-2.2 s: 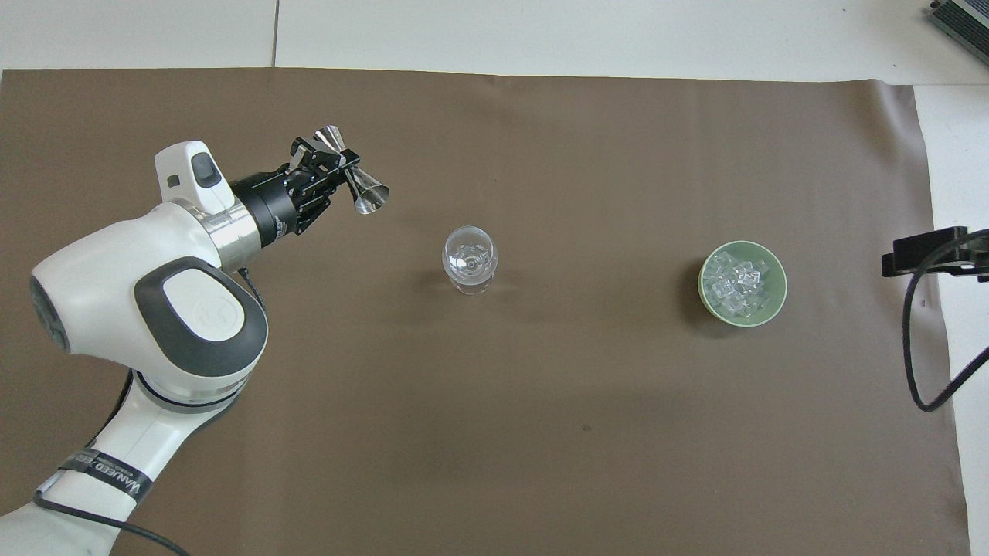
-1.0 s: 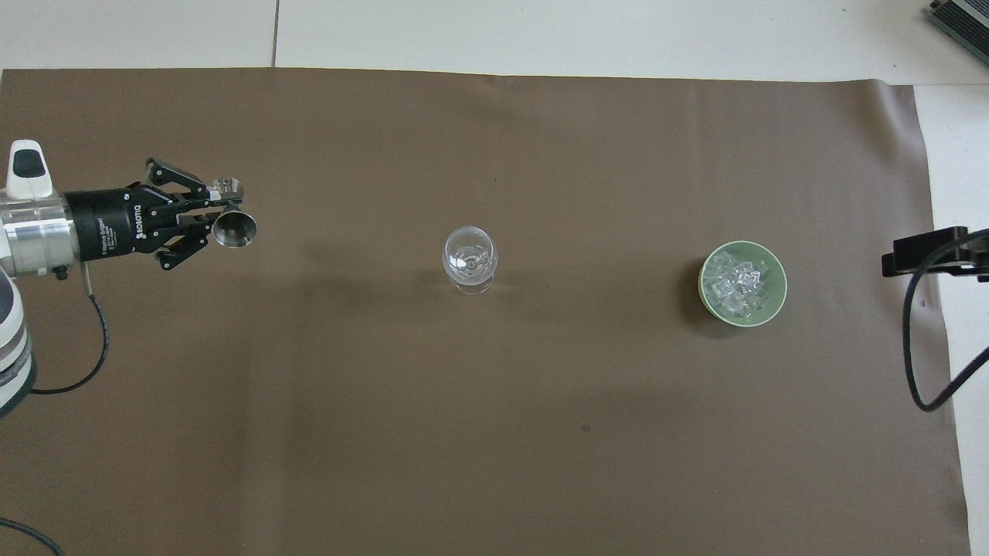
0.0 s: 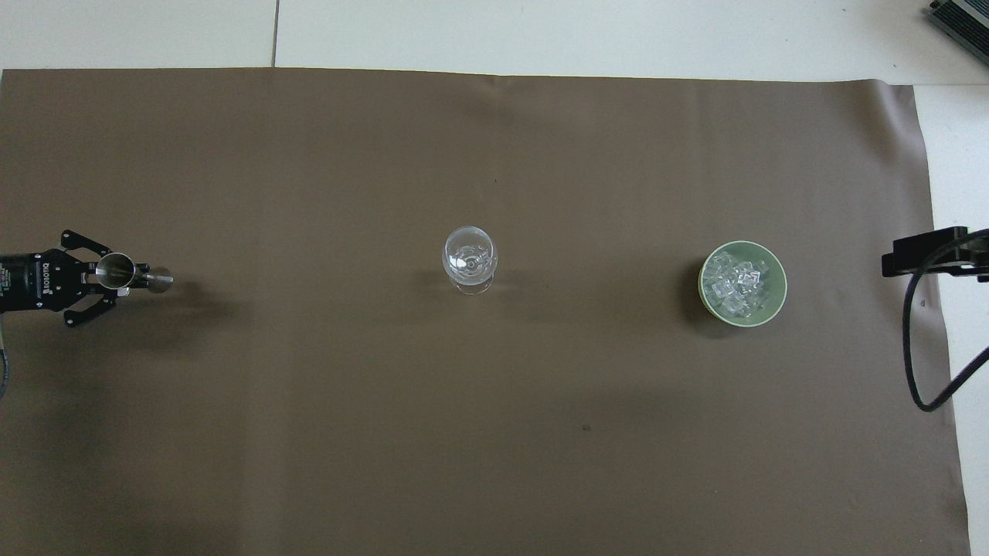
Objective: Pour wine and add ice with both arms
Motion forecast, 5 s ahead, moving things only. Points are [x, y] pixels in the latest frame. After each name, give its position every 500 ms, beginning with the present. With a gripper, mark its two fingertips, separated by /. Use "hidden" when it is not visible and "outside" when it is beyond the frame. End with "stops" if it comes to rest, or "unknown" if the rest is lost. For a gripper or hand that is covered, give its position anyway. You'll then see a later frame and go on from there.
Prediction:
steel jigger: [133, 275] [142, 274] [160, 272] [164, 275] stops
robot's left gripper: [145, 267]/[146, 281] [162, 264]/[163, 277] [168, 266]/[169, 279] [180, 270]/[181, 282] [169, 271]/[172, 289] [142, 246]/[151, 299] [114, 242]/[120, 301] [58, 201]/[55, 270] [91, 170]/[64, 239] [106, 176]/[59, 237] [77, 197]/[3, 222]
robot's right gripper: [978, 271]/[890, 266] [978, 271]/[890, 266] [978, 271]/[890, 266] [978, 271]/[890, 266] [978, 271]/[889, 266] [899, 265]/[823, 262] [813, 257]/[750, 265] [770, 259]/[716, 275] [773, 273]/[720, 288] [768, 279]/[729, 291] [760, 280]/[729, 290]

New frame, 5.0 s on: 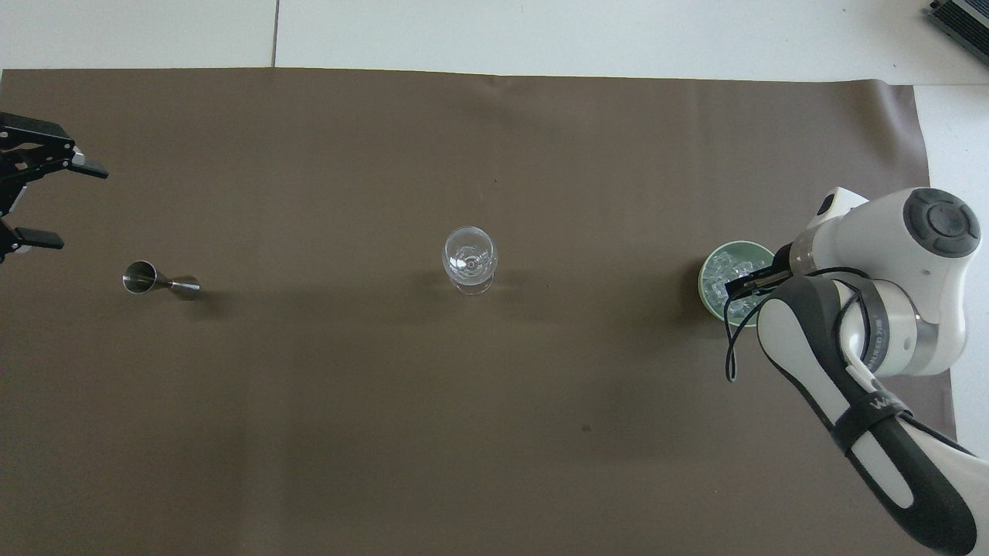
robot's left gripper: [84, 195]/[11, 223] [70, 233]/outside [69, 267]/outside [52, 277]/outside [67, 289]/outside stops
robot's right gripper: [761, 280]/[728, 290] [754, 281]/[733, 287] [752, 277]/[739, 281] [764, 265]/[750, 267] [715, 256]/[698, 255] [682, 240]/[665, 237] [623, 237]/[604, 231] [532, 261]/[513, 254] [496, 261]/[478, 254] [473, 256]/[456, 250] [468, 249]/[451, 242]

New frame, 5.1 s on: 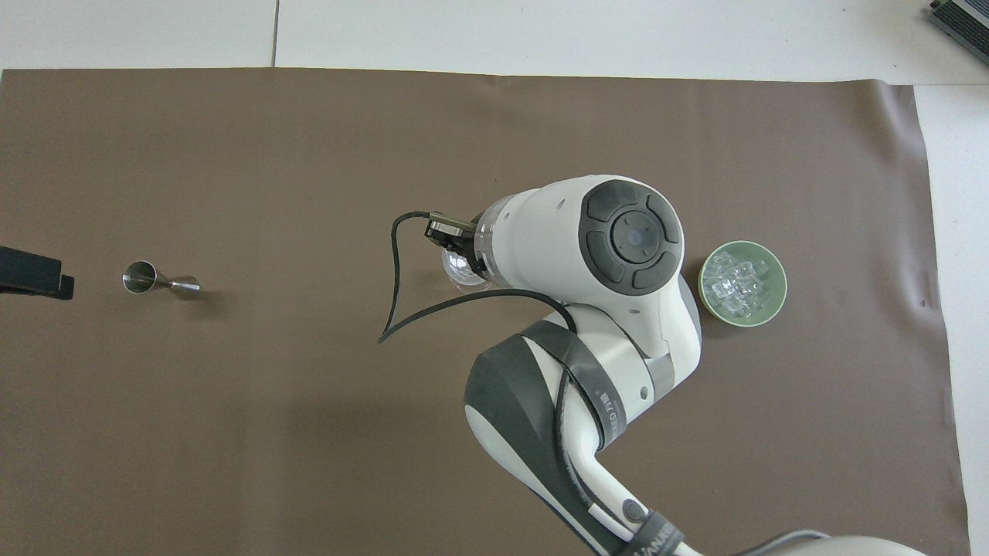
robot's right gripper: [467, 248]/[451, 241] [466, 244]/[450, 238] [466, 246]/[450, 239] [481, 251]/[437, 233] [497, 240]/[434, 213] [614, 205]/[545, 176] [746, 203]/[670, 172] [841, 212]/[764, 170] [944, 235]/[857, 207] outside/[940, 260] outside/[942, 268]

